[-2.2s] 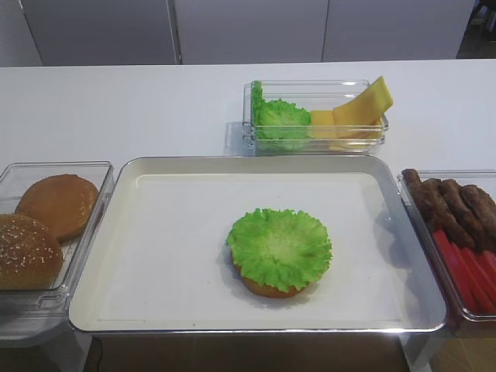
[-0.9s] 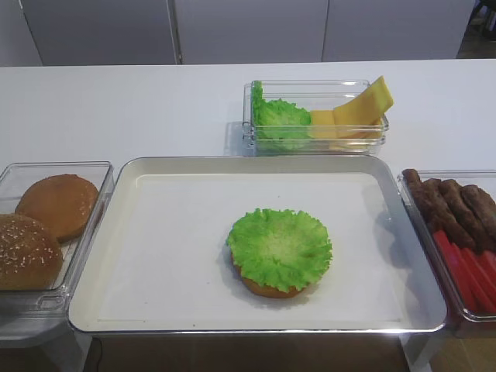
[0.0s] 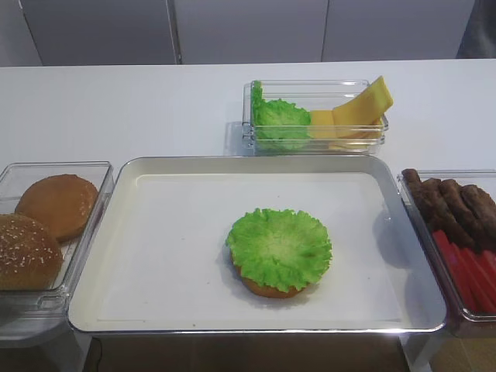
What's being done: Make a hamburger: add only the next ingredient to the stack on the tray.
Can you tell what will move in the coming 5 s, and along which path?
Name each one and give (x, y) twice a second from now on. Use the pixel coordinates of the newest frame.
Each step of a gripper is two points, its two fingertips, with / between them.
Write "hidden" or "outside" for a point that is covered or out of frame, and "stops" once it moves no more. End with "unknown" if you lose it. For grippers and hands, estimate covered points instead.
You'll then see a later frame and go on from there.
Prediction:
red tomato slice: (454, 267) (454, 267) (454, 267) (454, 267) (454, 267) (455, 267) (458, 260) (460, 232) (438, 161) (339, 187) (324, 202)
robot's right gripper: outside outside (487, 190)/outside (427, 249)/(464, 241) (438, 246)/(462, 240) (439, 256)/(459, 250) (448, 251)/(456, 249) (466, 210)/(475, 208) (449, 110)/(459, 108) (314, 170)/(321, 166) (280, 195)/(286, 191)

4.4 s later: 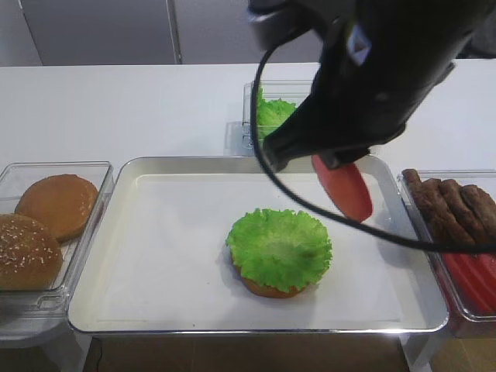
red tomato slice: (342, 184) (327, 199) (312, 214) (300, 227) (291, 238) (281, 250) stops
robot's right gripper: (330, 155)/(337, 151) (280, 196)/(286, 192) (284, 190)/(290, 186) (280, 208)/(286, 203) (257, 236)/(295, 206) (258, 222)/(314, 186) (407, 135)/(461, 130) outside outside outside outside

